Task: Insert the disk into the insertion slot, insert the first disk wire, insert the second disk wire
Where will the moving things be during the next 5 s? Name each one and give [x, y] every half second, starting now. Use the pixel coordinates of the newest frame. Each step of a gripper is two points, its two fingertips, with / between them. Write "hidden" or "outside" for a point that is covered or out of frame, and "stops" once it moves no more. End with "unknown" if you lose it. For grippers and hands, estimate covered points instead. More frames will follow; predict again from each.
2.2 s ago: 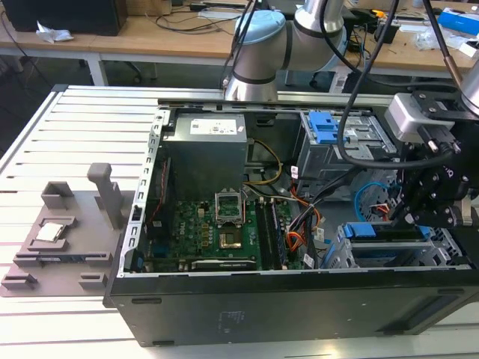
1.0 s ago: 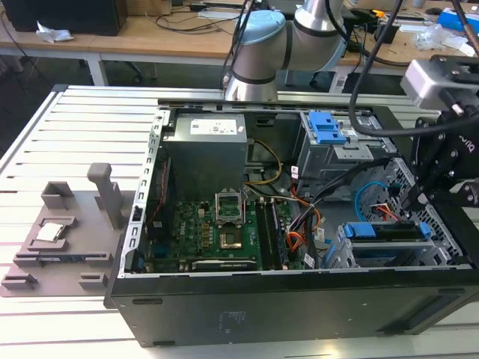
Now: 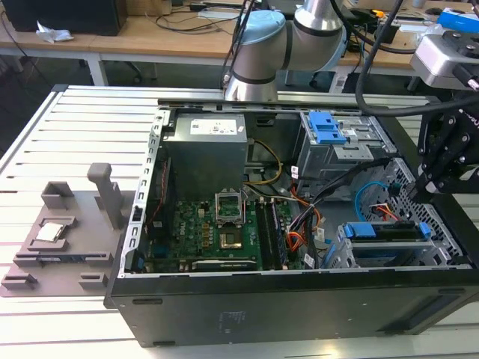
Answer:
gripper: [415, 194]/[415, 195] [415, 194]/[415, 195] [413, 191]/[417, 198] [412, 188]/[419, 202] [417, 180]/[426, 193] [417, 178]/[426, 192] [410, 168]/[418, 180] [406, 167]/[415, 179] [402, 166]/[411, 178] [396, 171]/[406, 183] [388, 178]/[398, 190]

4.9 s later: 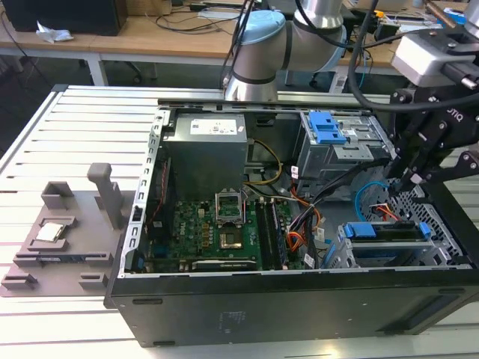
gripper: [389, 176]/[399, 188] [383, 182]/[393, 194] [383, 183]/[392, 195] [385, 187]/[388, 191] [385, 189]/[389, 192] [388, 197]/[391, 201] [384, 201]/[387, 205] stops

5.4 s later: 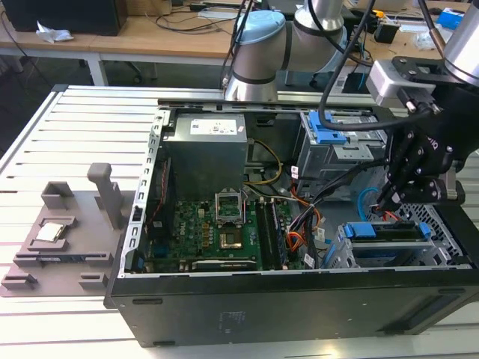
gripper: [383, 201]/[384, 205] [383, 201]/[384, 205] [384, 203]/[385, 207] [385, 208]/[386, 212] [386, 215]/[388, 219] [387, 216]/[389, 221] [386, 219]/[388, 223] [387, 222]/[389, 227] [386, 224]/[387, 228] [385, 222]/[388, 230] [392, 211]/[396, 219]

